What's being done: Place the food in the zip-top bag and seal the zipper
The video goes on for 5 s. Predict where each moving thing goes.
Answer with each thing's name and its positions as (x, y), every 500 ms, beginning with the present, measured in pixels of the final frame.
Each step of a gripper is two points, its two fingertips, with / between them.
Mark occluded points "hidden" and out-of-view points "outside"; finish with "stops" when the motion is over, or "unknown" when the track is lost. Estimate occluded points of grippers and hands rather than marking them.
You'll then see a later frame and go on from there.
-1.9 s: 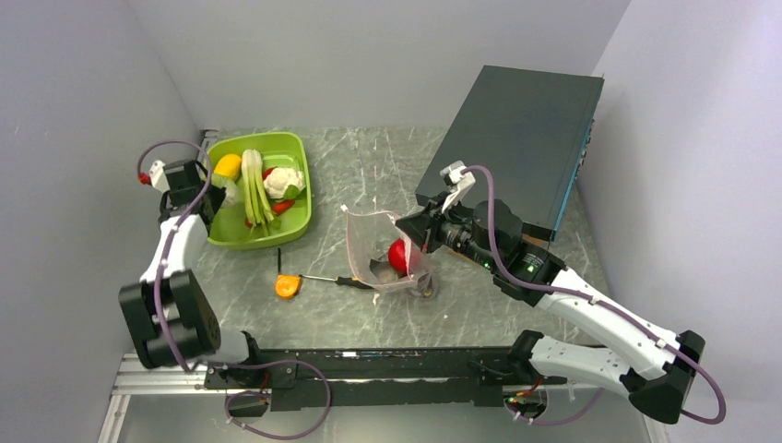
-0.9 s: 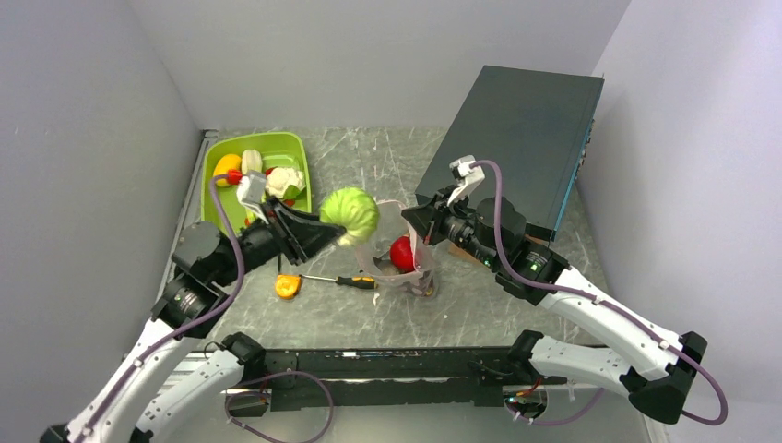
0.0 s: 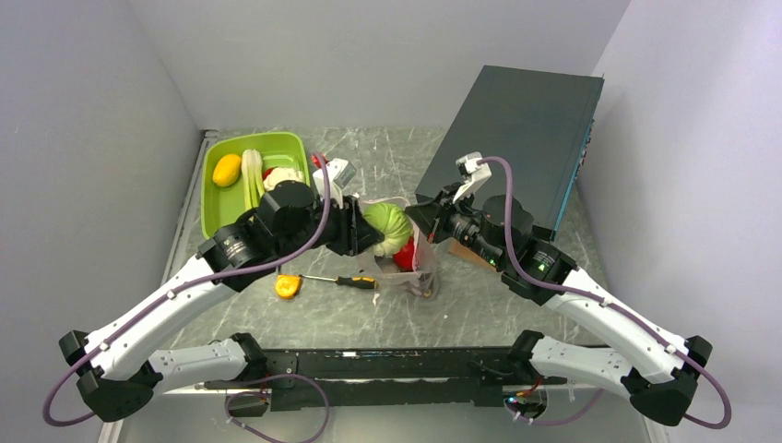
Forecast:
clear zip-top bag: (398, 247) (394, 249) (397, 251) (398, 246) (401, 243) (411, 242) (407, 245) (405, 248) (410, 253) stops
green cabbage: (386, 229) (392, 261) (408, 268) (411, 262) (411, 259) (431, 256) (421, 257) (415, 258) stops
round red tomato: (406, 252) (406, 246) (405, 243) (400, 242) (393, 242) (401, 236) (395, 244) (392, 250) (393, 253) (391, 256) (389, 259)
dark purple vegetable: (420, 283) (422, 285) (421, 283) (418, 282) (415, 281) (409, 263) (415, 276) (418, 282) (418, 277) stops
robot's left gripper: (372, 232)/(382, 236) (361, 229)/(389, 242) (350, 230)/(376, 241) (357, 269)/(374, 272) (390, 221)/(390, 221) (385, 249)/(385, 249) (384, 250)/(384, 250) (382, 248)/(382, 248) (365, 249)/(384, 254) (291, 235)/(326, 242) (267, 224)/(295, 205)
robot's right gripper: (407, 208)/(407, 208) (406, 207)/(406, 207) (406, 207)/(406, 207) (406, 208)/(406, 208) (420, 193)/(420, 193) (429, 205)/(429, 205) (431, 210)/(431, 210) (410, 227)/(431, 213) (422, 215)/(422, 214) (417, 214)/(417, 214) (411, 216)/(412, 216)

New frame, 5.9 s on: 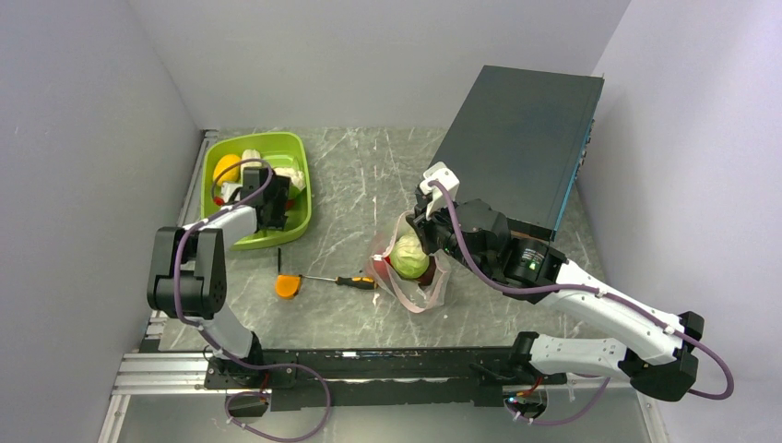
clear zip-top bag: (409, 263) (408, 263) (407, 262) (399, 259) (389, 255) (386, 254) (382, 253) (387, 251) (396, 246) (400, 242) (390, 240)
green cabbage: (409, 257) (408, 257) (407, 257) (400, 255) (393, 253) (389, 249) (387, 250) (391, 247) (402, 248) (407, 248) (396, 248)
white cauliflower: (286, 184) (273, 178) (258, 171) (293, 197) (336, 229) (352, 226) (364, 225) (377, 230) (384, 237) (388, 241) (379, 238)
round red tomato: (384, 266) (382, 265) (380, 264) (372, 265) (363, 267) (356, 266) (352, 264) (364, 262) (398, 261) (419, 261) hidden
dark purple vegetable: (424, 272) (423, 272) (423, 272) (415, 268) (405, 264) (403, 258) (400, 258) (403, 257) hidden hidden hidden
robot's left gripper: (285, 215)/(289, 184) (285, 194)/(285, 188) (259, 181)/(259, 181) (294, 205)/(294, 205) (315, 241)/(315, 241) (329, 235)/(329, 235) (342, 224)/(342, 224) (357, 241)/(357, 241) (367, 248)/(367, 248) (376, 242)/(376, 242) (374, 247)/(374, 247)
robot's right gripper: (407, 217)/(408, 216) (407, 216)/(408, 216) (408, 216)/(408, 216) (404, 216)/(404, 216) (386, 204)/(386, 204) (383, 193)/(384, 193) (377, 193)/(377, 193) (381, 199)/(381, 199) (378, 196)/(378, 196) (369, 200)/(370, 200) (382, 193)/(382, 193)

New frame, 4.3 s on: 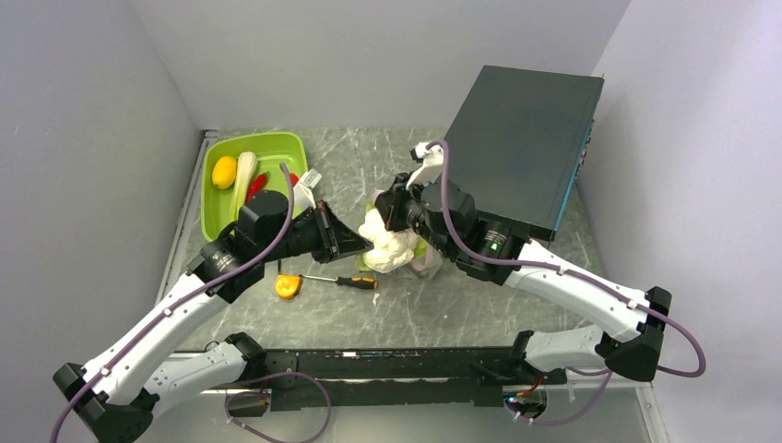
clear zip-top bag: (402, 242) (394, 241) (387, 240) (390, 243) (387, 244) (387, 245) (386, 248) stops
green cabbage: (409, 248) (401, 248) (391, 247) hidden hidden hidden hidden (388, 250) stops
white cauliflower: (389, 241) (382, 239) (370, 236) (370, 233) (374, 232) (365, 234) (343, 227) (284, 211) (260, 220) stops
round red tomato: (419, 261) hidden hidden hidden (360, 253) hidden hidden (359, 255) stops
orange-red carrot: hidden hidden hidden hidden hidden hidden hidden hidden (267, 217) (260, 202) (258, 203)
robot's left gripper: (371, 244)/(371, 244) (381, 239)/(381, 239) (351, 242)/(351, 242) (364, 240)/(364, 240) (358, 235)/(358, 235) (345, 236)/(345, 236) (321, 233)/(321, 233) (266, 200)/(266, 200) (251, 219)/(257, 216) (268, 224)/(286, 214) (361, 259)/(374, 258)
robot's right gripper: (373, 198)/(373, 198) (375, 194)/(375, 194) (384, 196)/(384, 196) (387, 196)/(387, 196) (370, 204)/(371, 204) (363, 212)/(364, 212) (372, 203)/(372, 203) (383, 202)/(384, 202) (381, 205)/(381, 205) (377, 207)/(378, 206) (374, 210)/(374, 210)

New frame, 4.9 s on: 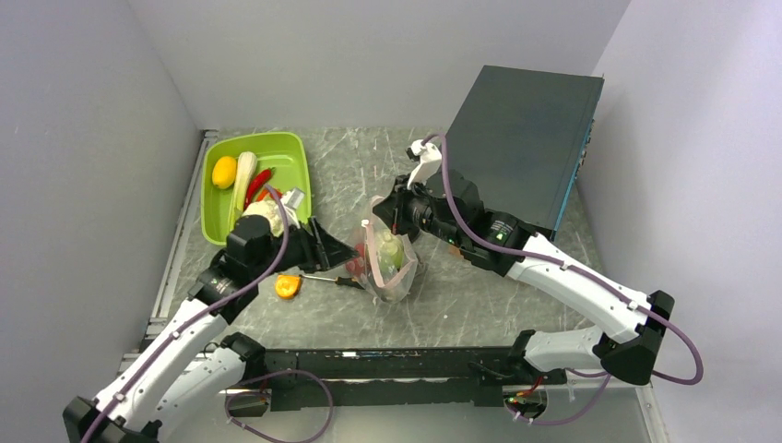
clear zip-top bag: (384, 252) (388, 251) (384, 247) (396, 252) (412, 256) (412, 259) (400, 262) stops
green cabbage: (389, 253) (390, 251) (390, 248) (406, 257) (429, 268) (431, 272) (420, 270) stops
round red tomato: (358, 261) (365, 261) (369, 249) (386, 251) (410, 253) hidden hidden hidden hidden hidden hidden
dark purple vegetable: (402, 268) (403, 269) (402, 275) (417, 284) (435, 294) stops
robot's left gripper: (345, 253)/(358, 252) (372, 257)/(372, 257) (364, 240)/(364, 240) (361, 241)/(361, 241) (398, 225)/(398, 225) (356, 231)/(357, 231) (324, 230)/(348, 232) (261, 213)/(295, 211) (229, 227)/(263, 218) (247, 231)/(280, 224) (245, 231)/(273, 224)
robot's right gripper: (374, 208)/(375, 208) (381, 211)/(382, 211) (387, 221)/(405, 207) (401, 201)/(401, 200) (445, 211)/(445, 210) (385, 247)/(386, 247) (379, 240)/(379, 240) (382, 235)/(382, 235) (383, 232)/(384, 232) (379, 236)/(379, 235) (373, 236)/(373, 236)

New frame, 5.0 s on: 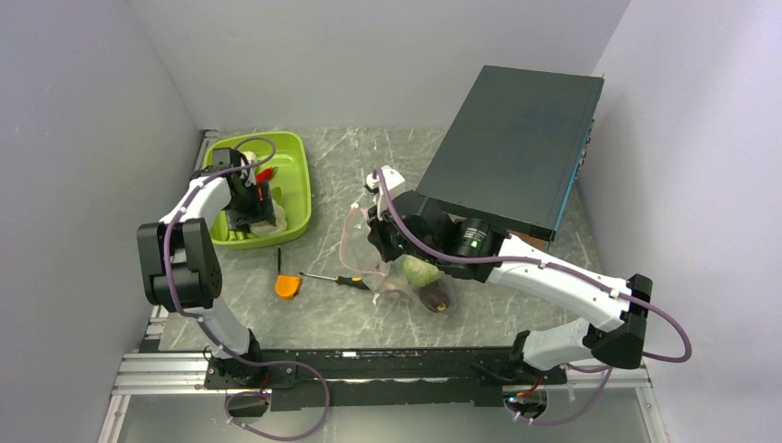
white cauliflower: (266, 218) (267, 215) (259, 207) (277, 198) (323, 218) (357, 239) (367, 255) (376, 263) (367, 240) (369, 244) (374, 252)
robot's left gripper: (250, 231)/(274, 224) (263, 226)/(264, 225) (250, 212)/(253, 212) (282, 218)/(286, 218) (331, 242)/(333, 242) (353, 254)/(357, 254) (355, 269)/(359, 271) (364, 267)/(369, 269) (361, 255)/(366, 253) (354, 255)/(374, 250) (324, 244)/(346, 243)

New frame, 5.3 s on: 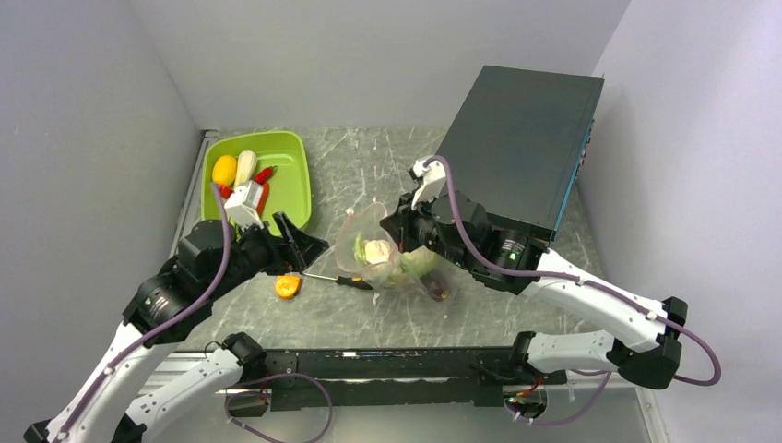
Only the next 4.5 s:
clear zip-top bag: (392, 255) (413, 256) (426, 252) (427, 243) (418, 245) (407, 250) (409, 255) (405, 259) (401, 264) (400, 266)
green cabbage: (419, 258) (427, 258) (433, 256) (429, 242) (420, 242) (410, 244) (413, 243) (420, 255) (427, 267) (429, 272)
white cauliflower: (376, 256) (400, 260) (409, 265) (418, 258) (411, 261) (402, 266) (407, 269) (396, 268) (386, 267) (382, 267)
dark purple vegetable: (435, 284) (439, 291) (441, 290) (448, 270) hidden hidden hidden hidden (442, 302) (442, 302)
black and yellow screwdriver: hidden (392, 250) (392, 250) (392, 250) (382, 245) (369, 239) (356, 234) stops
robot's left gripper: (302, 244)/(327, 243) (292, 246)/(319, 243) (288, 235)/(320, 233) (247, 192)/(275, 178) (246, 195)/(269, 182) (248, 193)/(270, 180) (249, 194)/(271, 183) (242, 197)/(265, 188) (248, 202)/(271, 200) (242, 211)/(264, 211)
robot's right gripper: (382, 221)/(382, 221) (432, 207)/(433, 207) (459, 211)/(460, 211) (442, 191)/(443, 191) (404, 203)/(405, 203) (373, 226)/(373, 225) (423, 208)/(423, 208) (380, 234)/(380, 234) (376, 232)/(376, 232) (382, 233)/(383, 232)

